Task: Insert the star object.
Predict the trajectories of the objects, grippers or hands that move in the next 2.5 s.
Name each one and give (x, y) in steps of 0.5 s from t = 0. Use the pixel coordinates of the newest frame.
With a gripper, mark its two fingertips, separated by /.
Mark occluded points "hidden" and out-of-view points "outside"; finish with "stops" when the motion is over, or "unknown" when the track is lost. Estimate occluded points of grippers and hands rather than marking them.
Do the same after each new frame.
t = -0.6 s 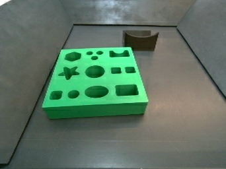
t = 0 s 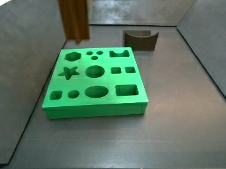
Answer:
brown star peg: (74, 15) (69, 40) (63, 54) (65, 62) (67, 70) (65, 75)
green shape-sorting board: (95, 81) (95, 81) (95, 81) (96, 81) (95, 82) (94, 85)
robot gripper: (63, 6)/(89, 10) (58, 33)/(83, 38) (53, 47)/(76, 51) (56, 56)/(78, 60) (58, 64)/(79, 68) (57, 70)/(78, 73)

